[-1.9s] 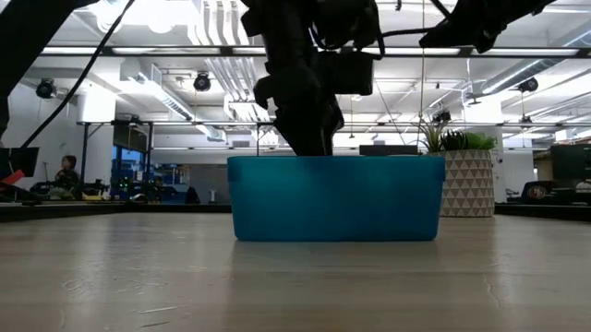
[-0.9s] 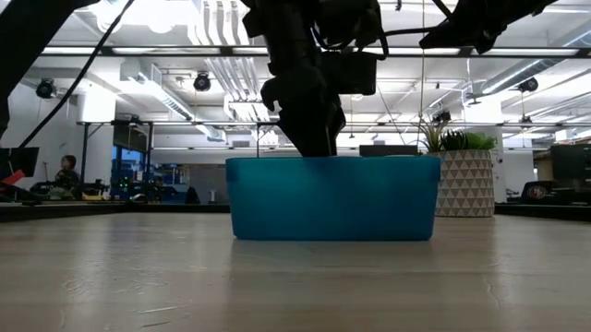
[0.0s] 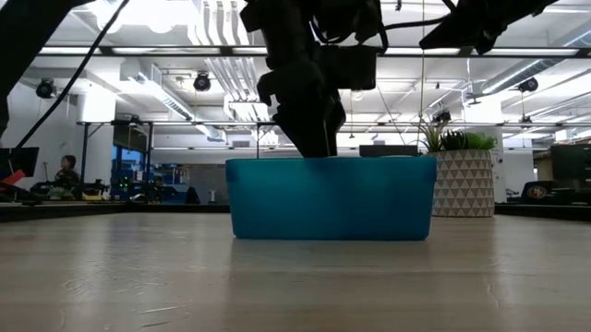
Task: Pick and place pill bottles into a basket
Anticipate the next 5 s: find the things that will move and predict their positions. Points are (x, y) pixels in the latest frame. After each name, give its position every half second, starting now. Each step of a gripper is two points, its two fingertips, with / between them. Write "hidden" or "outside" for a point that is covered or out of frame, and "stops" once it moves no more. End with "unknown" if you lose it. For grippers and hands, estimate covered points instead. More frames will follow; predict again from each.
robot's left gripper: (336, 175)/(328, 175) (337, 161)/(330, 161) (318, 149)/(310, 155) (305, 142)/(292, 150) (314, 129)/(302, 127) (298, 155)/(283, 156) (299, 158)/(285, 159) (292, 180)/(277, 183) (297, 182)/(283, 186) (299, 181)/(290, 183) (298, 180)/(290, 182)

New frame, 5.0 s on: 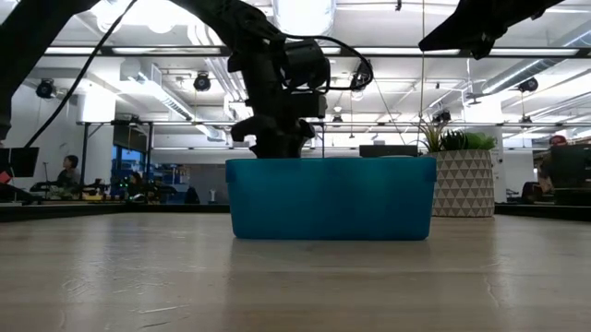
robot's left gripper: (298, 180)/(290, 182) (294, 166)/(286, 167) (289, 129)/(280, 129) (287, 120)/(275, 119) (289, 129)/(277, 128) (290, 167)/(277, 168) (291, 178)/(277, 181) (291, 178)/(278, 181) (290, 178)/(277, 182) (289, 178)/(275, 182) (292, 176)/(270, 182)

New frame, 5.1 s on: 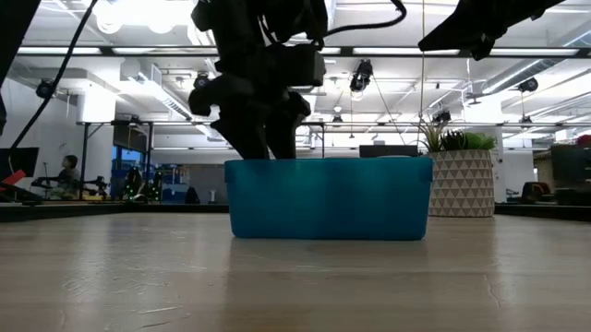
white pill bottle: hidden hidden hidden hidden hidden hidden hidden hidden hidden (266, 162) (262, 145)
robot's left gripper: (293, 171)/(271, 177) (293, 141)/(275, 146) (282, 148)/(267, 155) (275, 158)/(266, 163) (262, 172)/(254, 177) (271, 170)/(263, 174) (270, 174)/(263, 177) (266, 189)/(260, 192) (266, 189)/(263, 191) (264, 175)/(260, 176) (269, 127)/(263, 125)

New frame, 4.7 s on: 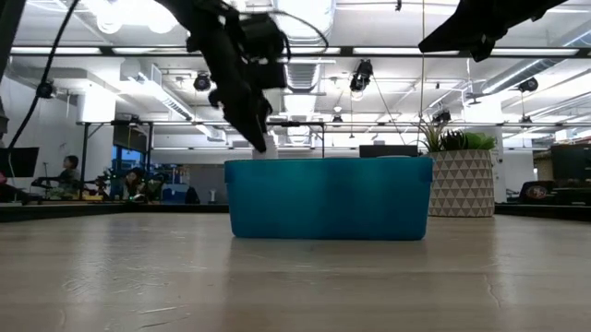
white pill bottle: (266, 159) (259, 133) (256, 119) (262, 137) (269, 153) (275, 165) hidden hidden hidden hidden hidden
robot's left gripper: (269, 151)/(265, 151) (267, 115)/(260, 113) (262, 103)/(250, 99) (277, 116)/(265, 113) (279, 145)/(267, 144) (287, 159)/(275, 160) (290, 170)/(278, 172) (294, 187)/(281, 190) (290, 191)/(273, 196) (293, 190)/(275, 195) (298, 181)/(281, 185)

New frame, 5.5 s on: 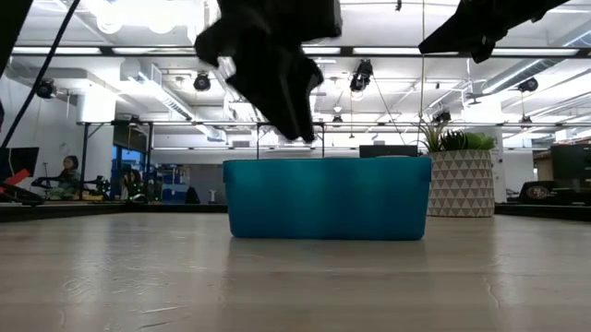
robot's left gripper: (311, 144)/(296, 143) (310, 48)/(301, 33) (279, 2)/outside (260, 3)/(260, 2) (246, 26)/(246, 26) (229, 11)/(229, 11) (229, 12)/(229, 12) (213, 1)/(213, 1) outside outside outside
robot's right gripper: (419, 50)/(419, 50) (417, 36)/(417, 36) (416, 10)/(416, 10) outside outside outside outside outside outside outside outside

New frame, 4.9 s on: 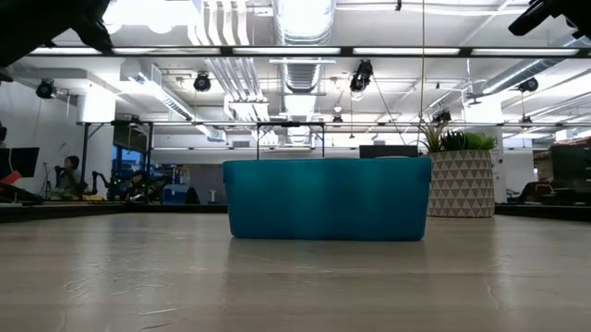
robot's left gripper: outside outside outside outside (144, 45)/(144, 45) (142, 87)/(142, 87) (143, 91)/(143, 91) (145, 84)/(145, 84) (147, 88)/(147, 88) stops
robot's right gripper: outside outside outside (463, 33)/(463, 33) (459, 53)/(459, 53) (456, 80)/(456, 80) (457, 90)/(457, 90) stops

